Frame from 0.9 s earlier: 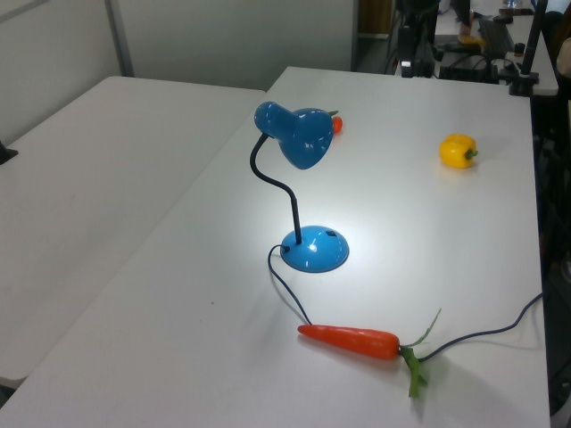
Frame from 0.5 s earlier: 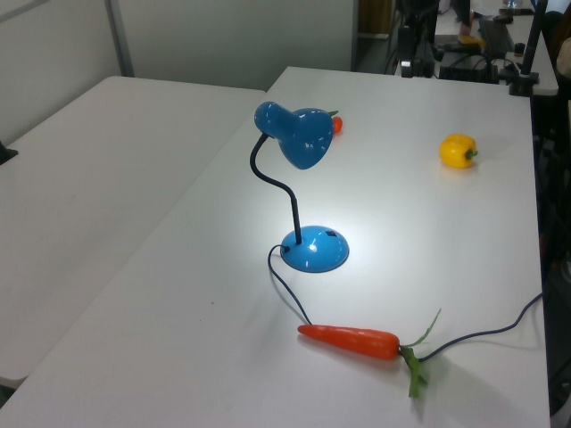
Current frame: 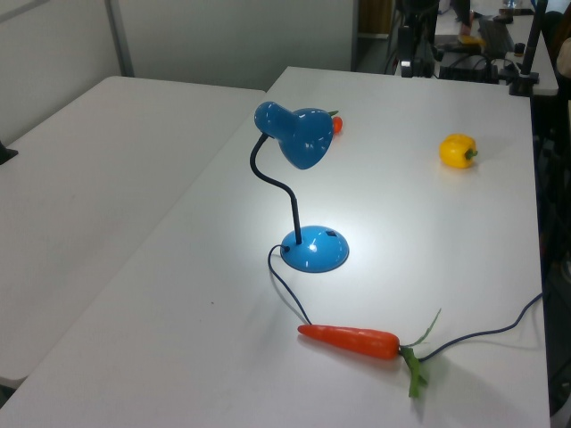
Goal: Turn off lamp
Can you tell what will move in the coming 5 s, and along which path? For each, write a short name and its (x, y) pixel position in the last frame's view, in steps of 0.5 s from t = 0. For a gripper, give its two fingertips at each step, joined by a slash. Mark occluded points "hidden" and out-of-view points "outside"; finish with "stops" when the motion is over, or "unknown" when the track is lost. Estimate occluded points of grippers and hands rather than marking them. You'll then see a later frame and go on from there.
gripper: (422, 58)/(409, 78) (420, 63)/(410, 79) (416, 74)/(414, 76) (413, 80)/(413, 80) (395, 112)/(395, 113) (373, 141)/(373, 141) (362, 174)/(362, 175) (351, 208)/(351, 209) (337, 223)/(338, 224) (335, 229)/(335, 229) (336, 232)/(336, 233)

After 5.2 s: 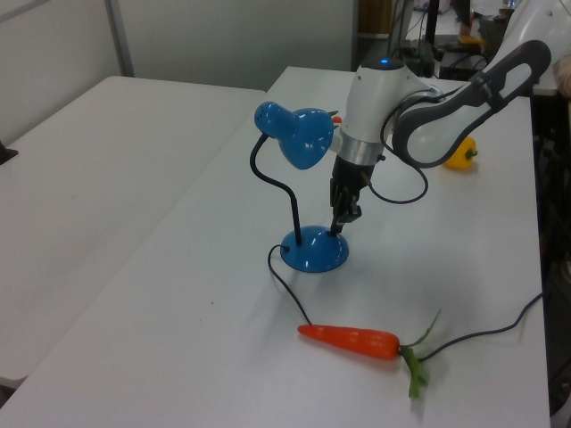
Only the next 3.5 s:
gripper: (336, 232)/(336, 233) (347, 238)/(347, 238) (366, 226)/(366, 227) (380, 184)/(380, 185) (395, 121)/(395, 121) (399, 81)/(399, 81) (422, 60)/(419, 64) (428, 49)/(417, 64)

